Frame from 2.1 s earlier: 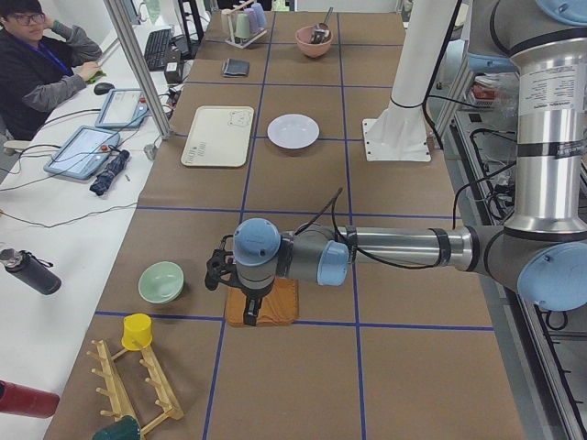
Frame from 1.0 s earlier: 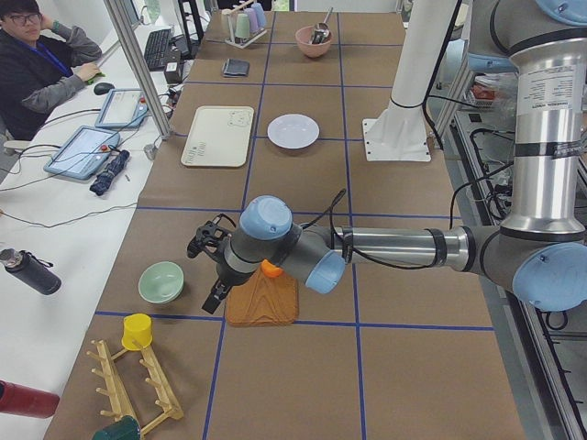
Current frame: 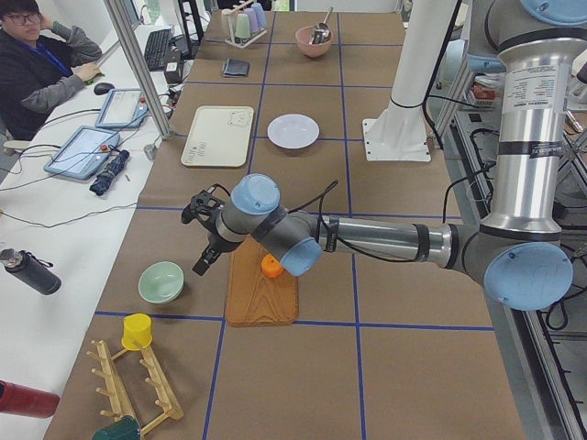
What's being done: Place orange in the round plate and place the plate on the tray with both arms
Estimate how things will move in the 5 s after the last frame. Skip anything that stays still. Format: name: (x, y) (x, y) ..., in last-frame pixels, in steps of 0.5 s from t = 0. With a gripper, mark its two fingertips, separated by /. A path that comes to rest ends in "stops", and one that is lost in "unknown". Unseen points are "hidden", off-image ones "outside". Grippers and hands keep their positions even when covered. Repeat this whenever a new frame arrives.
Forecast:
orange: (272, 266) (272, 266) (272, 266) (272, 266) (272, 262) (268, 244) (254, 191) (267, 160) (282, 131) (288, 124) (291, 127)
robot's left gripper: (200, 269)/(219, 244) (234, 260)/(244, 234) (264, 270)/(271, 245) (266, 281)/(273, 257) (267, 278)/(275, 256) (265, 261)/(272, 243) (250, 205)/(254, 189) (269, 151)/(269, 139) (285, 133)/(283, 123) (291, 137)/(289, 127) (292, 139)/(291, 126)
robot's right gripper: (270, 9)/(267, 1) (271, 29)/(271, 23) (275, 40)/(276, 34) (275, 40)/(276, 34) (274, 41)/(276, 35) (274, 41)/(276, 35) (277, 47)/(278, 42) (278, 56)/(283, 54) (283, 63)/(289, 65) (289, 75)/(295, 77) (293, 79)/(298, 82)

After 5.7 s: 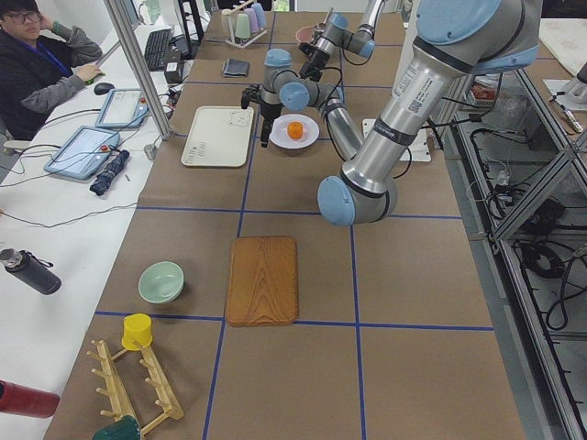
orange: (295, 130) (295, 130) (295, 130) (295, 130) (293, 131) (293, 131) (292, 131) (289, 130) (287, 130) (282, 129) (266, 124)
white round plate: (293, 131) (293, 131) (293, 131) (293, 131) (291, 132) (291, 133) (290, 133) (288, 132) (286, 131) (284, 129) (275, 120)
robot's left gripper: (263, 149)/(268, 135) (223, 200)/(236, 183) (204, 284)/(219, 258) (222, 324)/(229, 290) stops
robot's right gripper: (299, 89)/(307, 94) (303, 97)/(312, 103) (306, 105)/(315, 110) (305, 114)/(314, 120) (304, 121)/(311, 125) (305, 123)/(308, 126) (304, 124)/(309, 127) (303, 126)/(307, 128) (301, 126)/(303, 127) (296, 118)/(297, 118) (291, 110)/(292, 111)

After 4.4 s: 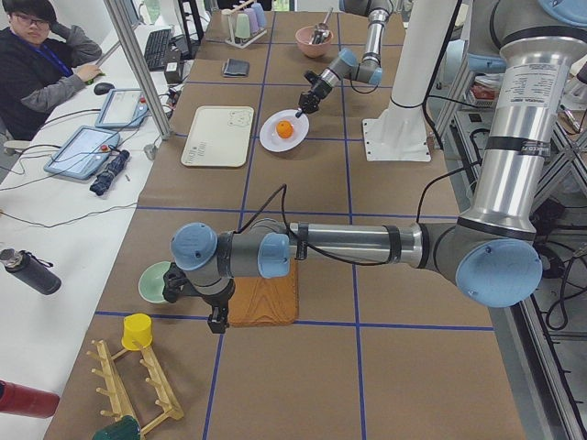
orange: (284, 129) (269, 126) (250, 114) (227, 122) (203, 129) stops
white round plate: (284, 130) (278, 122) (259, 111) (235, 119) (210, 128) (208, 131) stops
robot's right gripper: (297, 119)/(298, 120) (292, 111)/(293, 112) (275, 101)/(275, 101) (244, 112)/(245, 113) (225, 121)/(226, 121) (225, 118)/(228, 121) (241, 108)/(251, 114) (250, 103)/(257, 96) (257, 73)/(258, 60) (261, 37)/(257, 26) (277, 11)/(273, 1)

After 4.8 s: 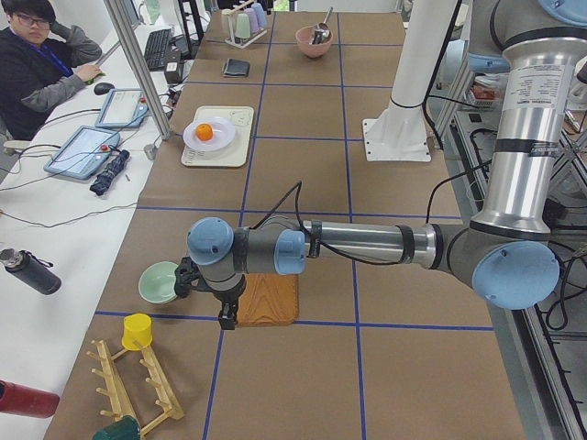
robot's right gripper: (271, 17)/(266, 7) (286, 6)/outside (288, 6)/outside stops

